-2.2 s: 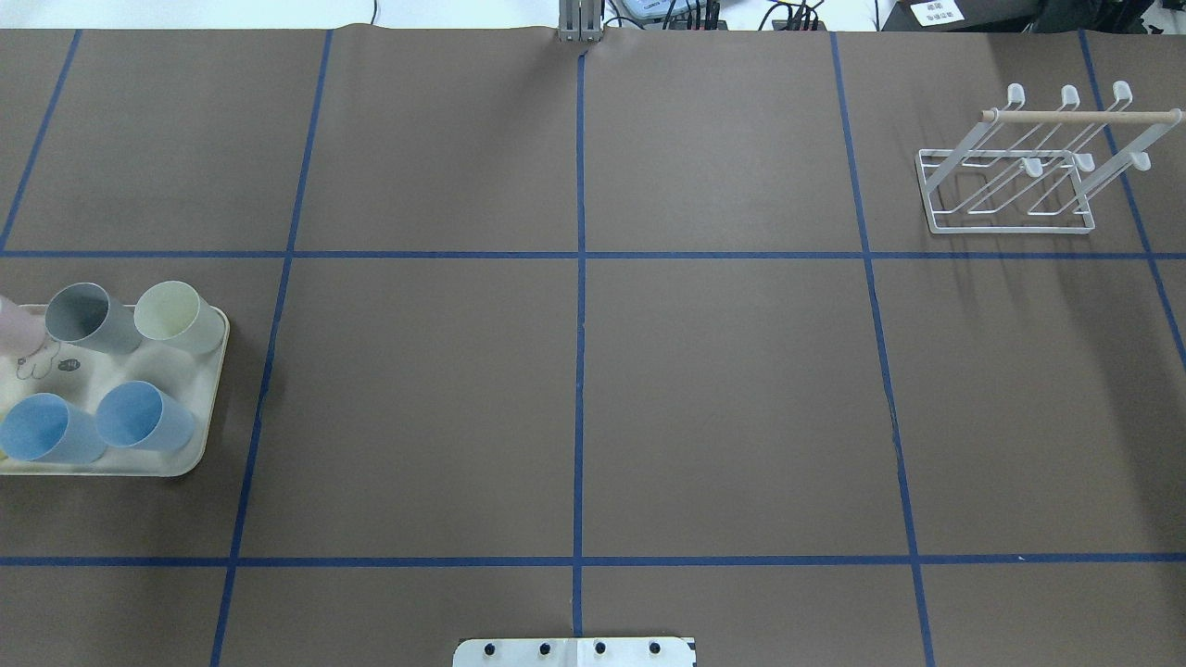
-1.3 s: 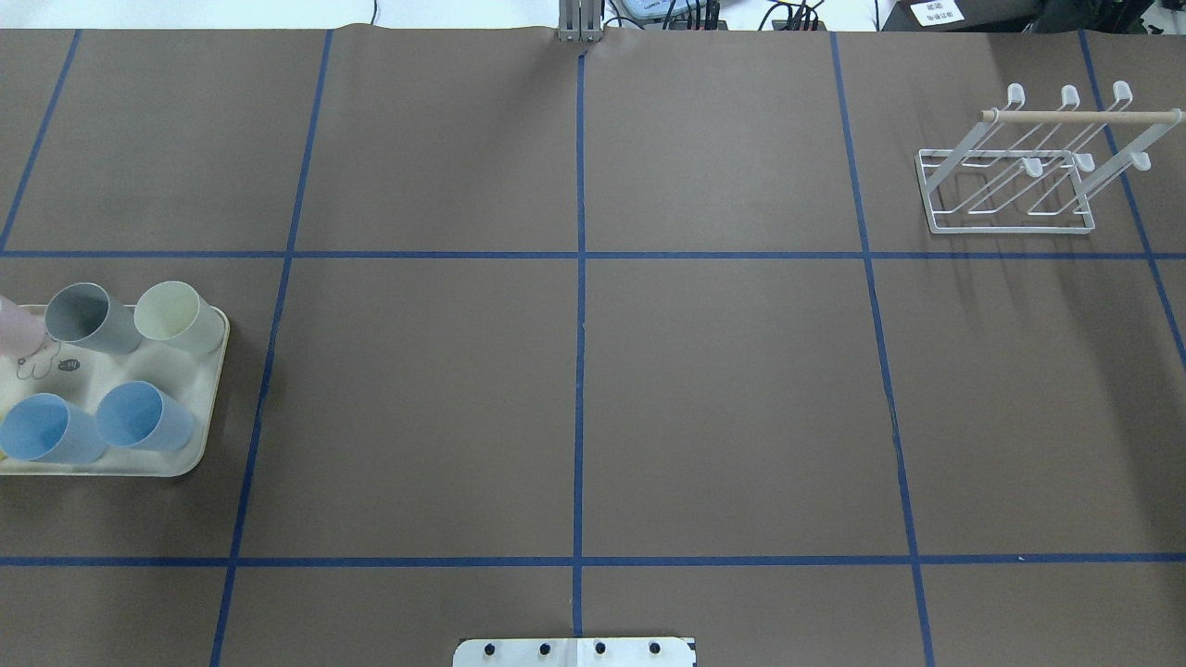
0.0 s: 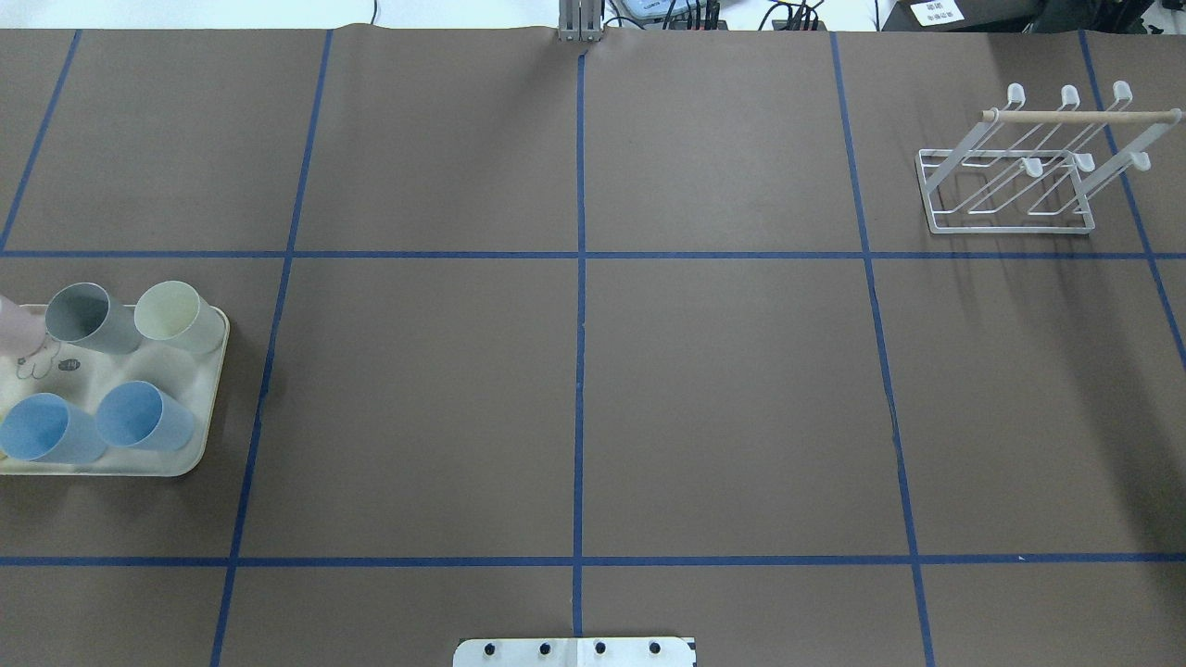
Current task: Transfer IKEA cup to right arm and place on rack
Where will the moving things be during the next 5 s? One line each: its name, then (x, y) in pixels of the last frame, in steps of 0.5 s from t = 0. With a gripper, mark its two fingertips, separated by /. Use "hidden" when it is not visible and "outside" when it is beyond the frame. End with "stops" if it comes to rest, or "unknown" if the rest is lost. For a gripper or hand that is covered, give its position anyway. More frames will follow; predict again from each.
pink cup: (11, 328) (11, 328) (11, 328) (11, 328) (12, 327) (14, 325) (2, 285) (2, 191) (26, 111) (130, 107) (242, 119)
robot's left gripper: outside outside outside outside outside outside outside outside outside (49, 109)/(50, 108) (182, 138)/(183, 136)
robot's right gripper: outside (1169, 270)/outside (1081, 297)/(1150, 279) (1075, 299)/(1143, 281) (1074, 299)/(1143, 281) (1073, 298)/(1141, 280) (1033, 254)/(1100, 232) (905, 205)/(965, 173) (792, 189)/(849, 143) (681, 232)/(730, 180) (610, 265)/(656, 205)

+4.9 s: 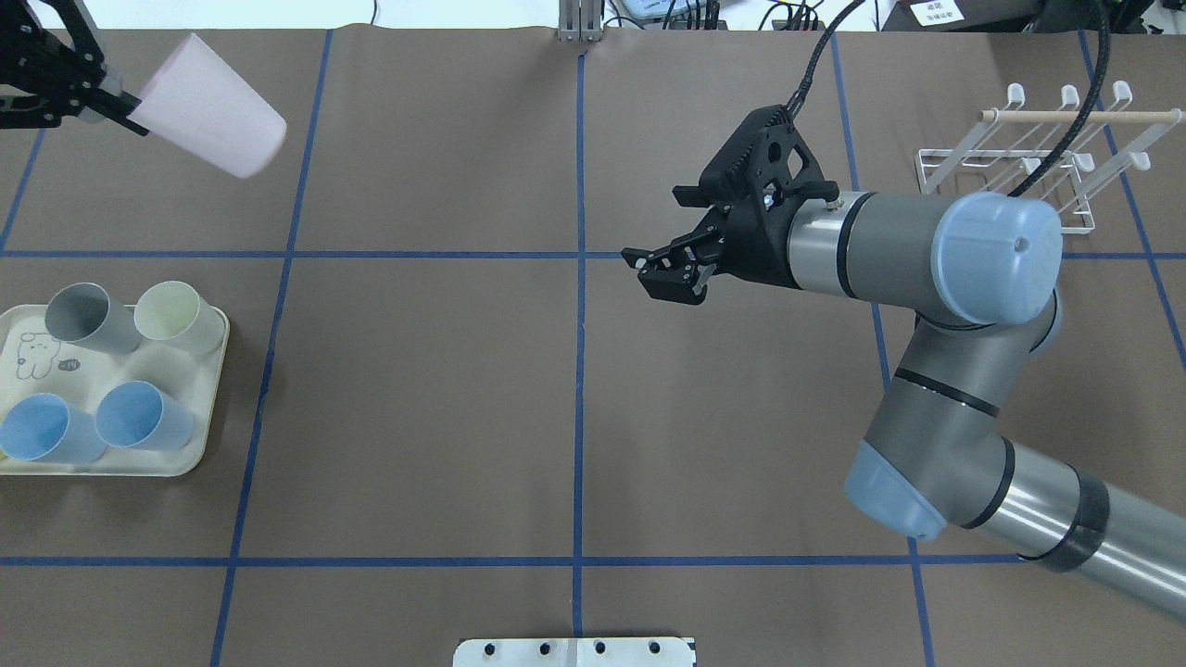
pink cup: (211, 107) (337, 145) (454, 173) (535, 208) (568, 230) (578, 237) stops
robot's left gripper: (155, 128)/(156, 126) (295, 160)/(296, 158) (401, 194)/(403, 192) (509, 243)/(511, 241) (529, 259)/(531, 257) (529, 259)/(531, 258) (533, 258)/(534, 257) (536, 255)/(537, 253) (540, 247)/(542, 245) (537, 253)/(552, 236) (500, 266)/(561, 197)
robot's right gripper: (626, 257)/(671, 200) (576, 293)/(621, 225) (570, 308)/(615, 240) (571, 304)/(616, 234) (570, 300)/(616, 229) (570, 299)/(613, 227) (570, 299)/(613, 227) (569, 301)/(612, 228) (570, 301)/(613, 229) (575, 293)/(610, 234) (576, 289)/(610, 232)

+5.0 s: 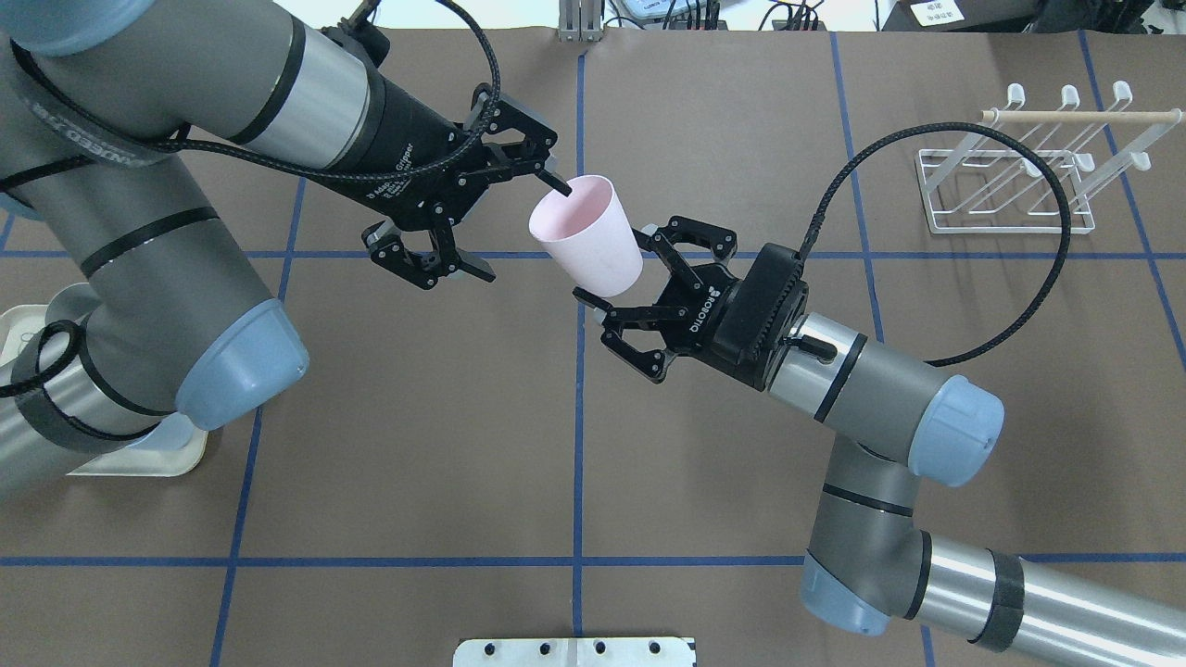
pink cup: (587, 235) (665, 185) (758, 139) (945, 99) (1102, 47) (1161, 15) (1167, 29) (1142, 64) (1145, 74) (1142, 81) (1133, 90)
robot's left gripper: (497, 266)/(560, 195) (416, 245)/(484, 181) (216, 206)/(291, 183) outside/(45, 184) outside outside stops
robot's right gripper: (576, 288)/(611, 231) (622, 244)/(659, 190) (759, 196)/(796, 143) (969, 155)/(995, 94) (1170, 80)/(1172, 15) outside outside outside/(1172, 15) outside/(1167, 30) outside/(1157, 44) outside/(1149, 49)

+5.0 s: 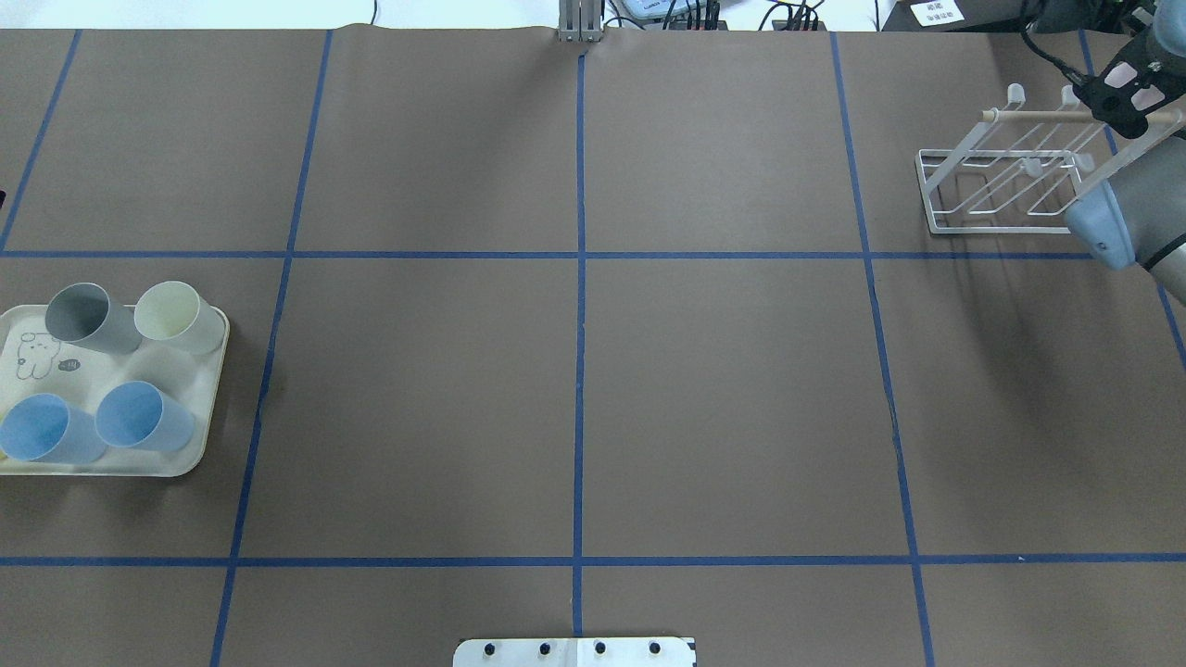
pink cup: (1132, 91) (1115, 104) (1104, 111) (1103, 111) (1103, 111) (1103, 111) hidden hidden hidden hidden hidden
grey cup: (93, 319) (93, 319) (93, 319) (93, 319) (93, 319) (93, 319) (93, 319) (93, 319) (94, 322) (81, 312) (51, 266)
robot's left gripper: outside outside outside outside outside/(2, 212) outside/(36, 263) outside/(60, 284) (21, 294)/(76, 312) (47, 317)/(75, 327) (67, 323)/(68, 323) (17, 273)/(19, 273)
robot's right gripper: outside/(1148, 50) (1184, 87)/(1137, 48) (1171, 72)/(1121, 26) (1098, 79)/(1074, 10) (1016, 121)/(1044, 40) (843, 188)/(895, 133) (791, 215)/(846, 163) (786, 216)/(842, 164) (786, 216)/(841, 164) (786, 216)/(841, 165) (767, 230)/(820, 177)

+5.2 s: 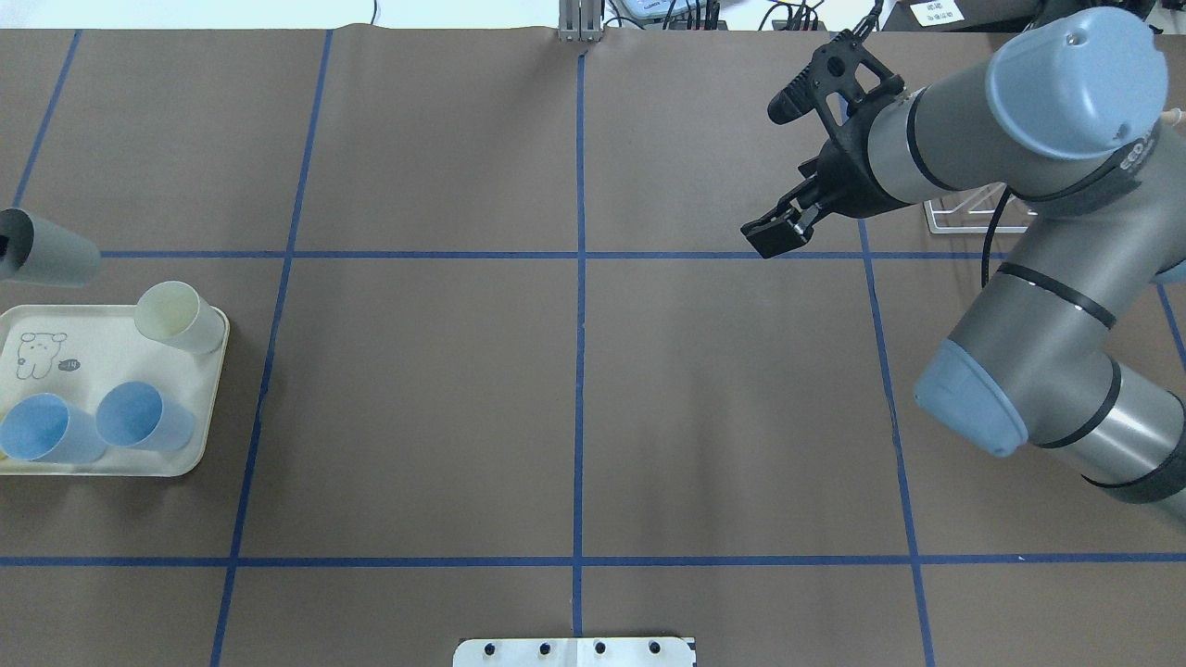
grey cup: (41, 250) (140, 180) (249, 137) (426, 175) (503, 200) (521, 205) (539, 212) (548, 217) (556, 221) (576, 213) (637, 179)
robot's left gripper: (4, 248)/(5, 248) (47, 165)/(48, 163) (208, 166)/(209, 164) (393, 208)/(394, 205) (465, 233)/(467, 231) (488, 241)/(490, 239) (499, 242)/(501, 240) (509, 245)/(511, 243) (502, 253)/(524, 224) (443, 264)/(501, 188) (364, 258)/(421, 196)
robot's right gripper: (750, 235)/(801, 179) (682, 255)/(728, 191) (599, 281)/(644, 211) (550, 298)/(597, 219) (543, 299)/(588, 217) (536, 298)/(581, 212) (536, 296)/(580, 210) (536, 293)/(579, 209) (545, 280)/(578, 218) (573, 266)/(604, 210) (634, 231)/(667, 178)

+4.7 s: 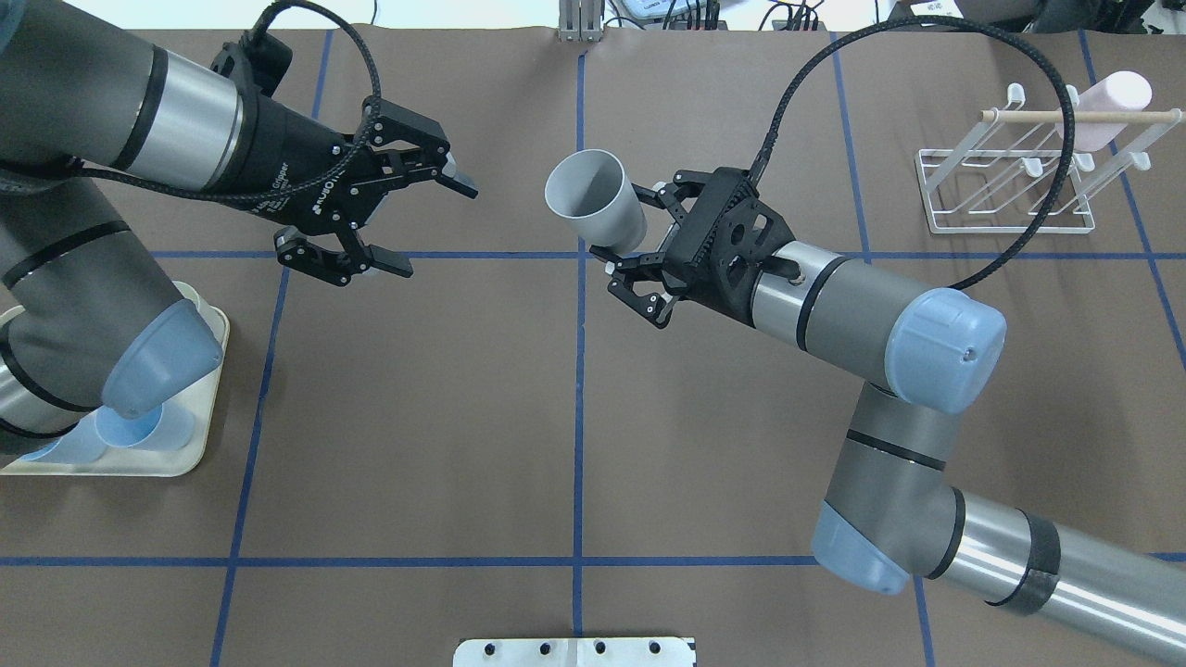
grey cup: (595, 200) (681, 155) (792, 86) (899, 37) hidden hidden (1107, 22) (1100, 35) (1085, 49) (1081, 53) (1077, 69)
robot's left gripper: (410, 262)/(468, 192) (309, 256)/(366, 203) (180, 246)/(238, 216) (50, 218)/(116, 213) (35, 220)/(102, 217) stops
robot's right gripper: (597, 249)/(629, 195) (685, 207)/(721, 155) (814, 142)/(847, 83) (973, 65)/outside (1103, 8)/outside outside (1164, 11)/outside (1155, 26)/outside (1137, 43)/(1099, 8) (1127, 46)/(1091, 11) (1128, 57)/(1092, 22)

